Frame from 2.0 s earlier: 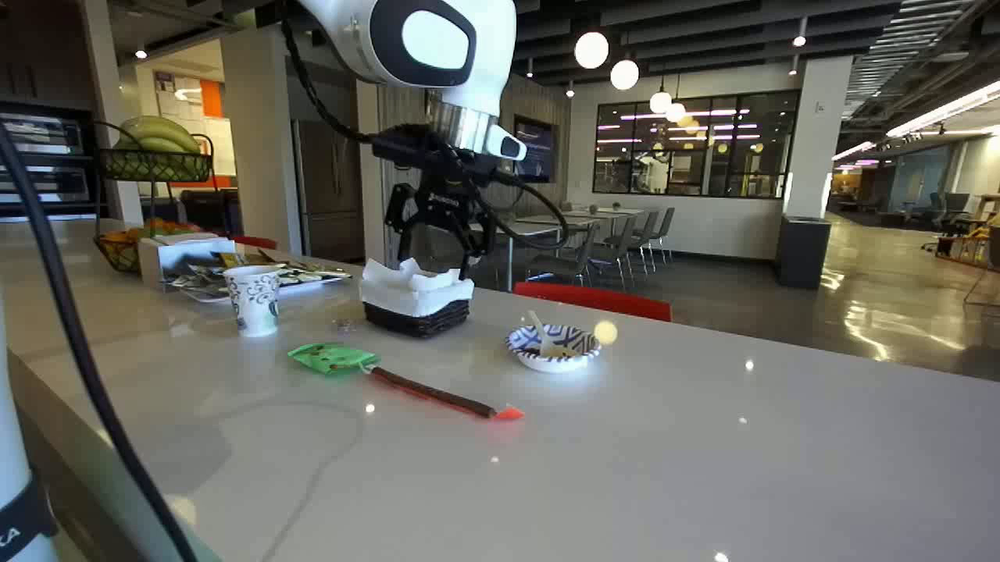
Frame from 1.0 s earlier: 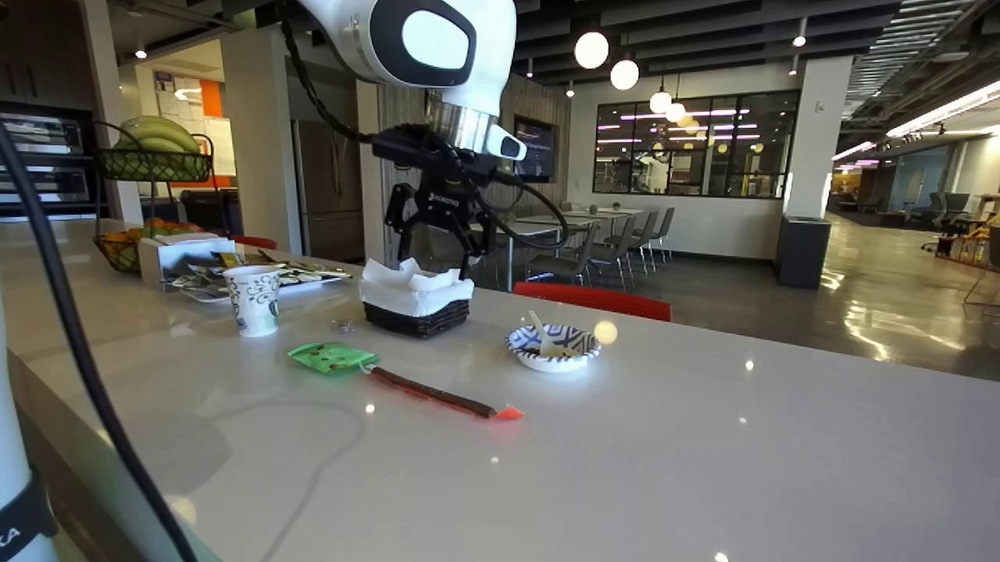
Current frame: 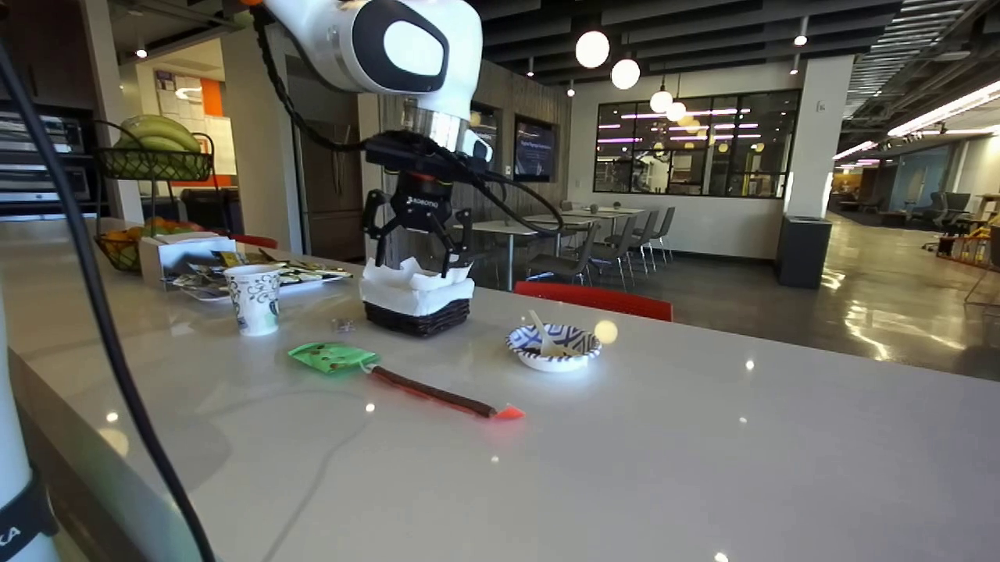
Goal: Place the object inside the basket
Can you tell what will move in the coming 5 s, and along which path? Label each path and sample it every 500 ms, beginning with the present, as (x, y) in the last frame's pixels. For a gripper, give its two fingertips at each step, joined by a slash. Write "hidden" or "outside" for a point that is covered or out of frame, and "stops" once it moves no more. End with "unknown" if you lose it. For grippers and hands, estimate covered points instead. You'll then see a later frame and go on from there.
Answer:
meat stick in red wrapper: (441, 393) (441, 393) (441, 393) (441, 393) (441, 393) (441, 393) (441, 394) (441, 395) (442, 396) (445, 391) (451, 371)
gripper: (441, 277)/(382, 266) (419, 295)/(356, 294) (418, 295)/(354, 298) (408, 314)/(353, 328) (416, 306)/(365, 324) (390, 325)/(337, 340) (395, 345)/(341, 360) (406, 356)/(358, 374) (401, 367)/(366, 383) (392, 373)/(382, 378) (395, 358)/(387, 362)

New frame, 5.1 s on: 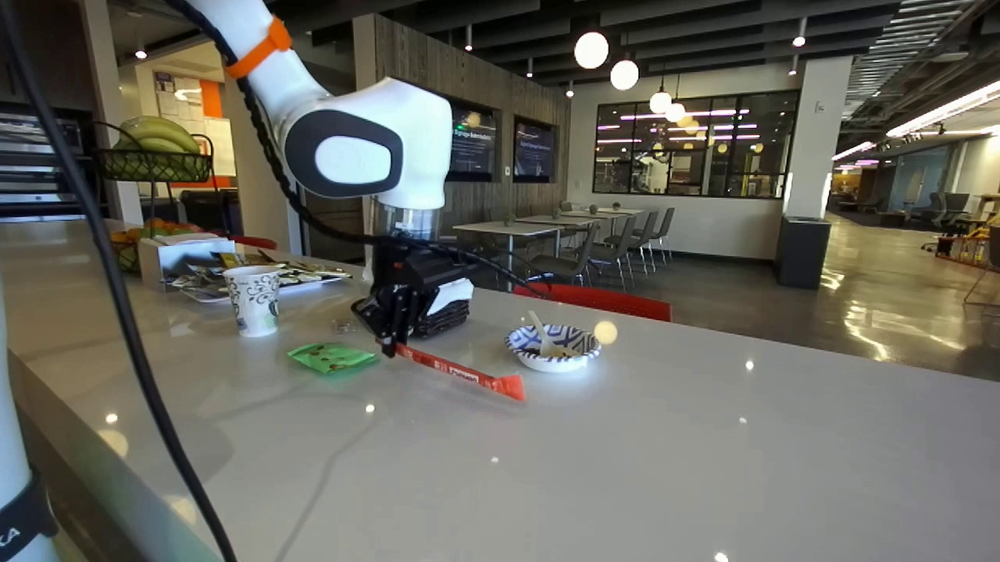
meat stick in red wrapper: (452, 368) (422, 301) (430, 281) (440, 264) (451, 246) (467, 221) (466, 228) (459, 245) (456, 251) (452, 266) (446, 277)
gripper: (397, 349)/(388, 352) (383, 265)/(373, 267) (403, 207)/(392, 206) (446, 197)/(436, 195) (457, 186)/(448, 185) (500, 155)/(492, 152) (512, 180)/(507, 174) (508, 207)/(503, 201) (488, 209)/(483, 203) (479, 222)/(475, 216) (479, 235)/(475, 229)

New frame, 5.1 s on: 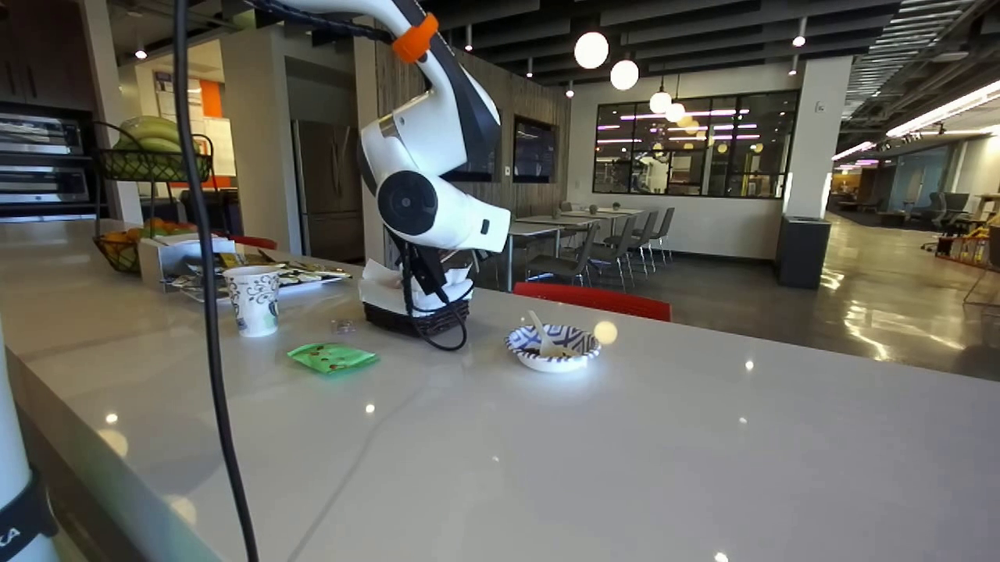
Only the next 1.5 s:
gripper: (480, 235)/(476, 229) (479, 240)/(471, 227) (470, 243)/(446, 212) (453, 203)/(420, 174)

